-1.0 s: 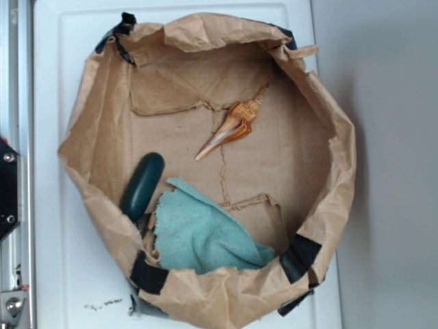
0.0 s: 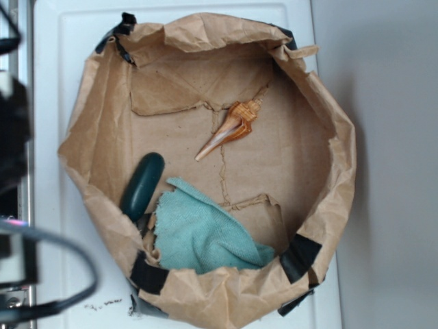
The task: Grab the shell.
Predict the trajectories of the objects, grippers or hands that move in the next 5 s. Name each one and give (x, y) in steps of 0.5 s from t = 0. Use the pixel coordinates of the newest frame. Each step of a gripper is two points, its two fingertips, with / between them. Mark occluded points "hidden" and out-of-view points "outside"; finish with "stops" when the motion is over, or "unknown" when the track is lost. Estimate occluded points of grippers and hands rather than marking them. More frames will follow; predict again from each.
orange spiral seashell: (233, 125) (233, 125) hidden hidden (233, 125) hidden hidden (215, 129) hidden hidden hidden
black robot gripper: outside (166, 110)/(175, 230) (216, 113)/(220, 233) (241, 114)/(246, 218) (264, 106)/(269, 193) (281, 107)/(287, 187) (275, 105)/(283, 189) (239, 91)/(252, 185) (204, 81)/(223, 182) (202, 79)/(222, 175) (200, 77)/(220, 168)

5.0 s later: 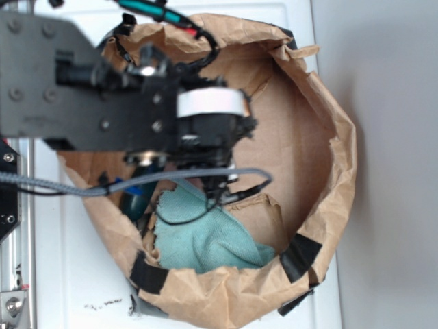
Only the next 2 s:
black robot gripper: (200, 77)/(220, 168) (210, 81)/(231, 164) (219, 98)/(235, 168) (214, 107)/(229, 168) (211, 112)/(225, 169)

